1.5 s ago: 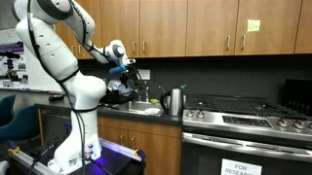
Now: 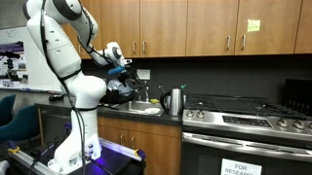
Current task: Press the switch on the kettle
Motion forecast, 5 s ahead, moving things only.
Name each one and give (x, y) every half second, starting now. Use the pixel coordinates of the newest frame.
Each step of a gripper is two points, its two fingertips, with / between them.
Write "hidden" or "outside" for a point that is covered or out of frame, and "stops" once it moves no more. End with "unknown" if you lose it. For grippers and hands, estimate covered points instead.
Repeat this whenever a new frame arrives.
gripper: (134, 85)/(126, 87) (130, 84)/(125, 84) (125, 83)/(124, 83) (127, 84)/(130, 85) (127, 86)/(131, 87) (127, 86)/(131, 87) (126, 86)/(131, 87) (129, 87)/(132, 88) (137, 88)/(138, 87) (143, 89)/(144, 88) (146, 88)/(146, 88)

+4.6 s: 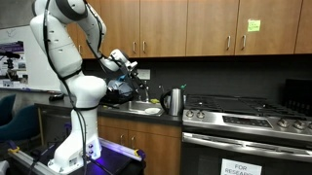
gripper: (144, 89)/(144, 88) (147, 88)/(146, 88) (152, 87)/(151, 87) (154, 87)/(154, 87) (156, 90)/(156, 90) (161, 89)/(160, 89) (162, 91)/(162, 91) stops

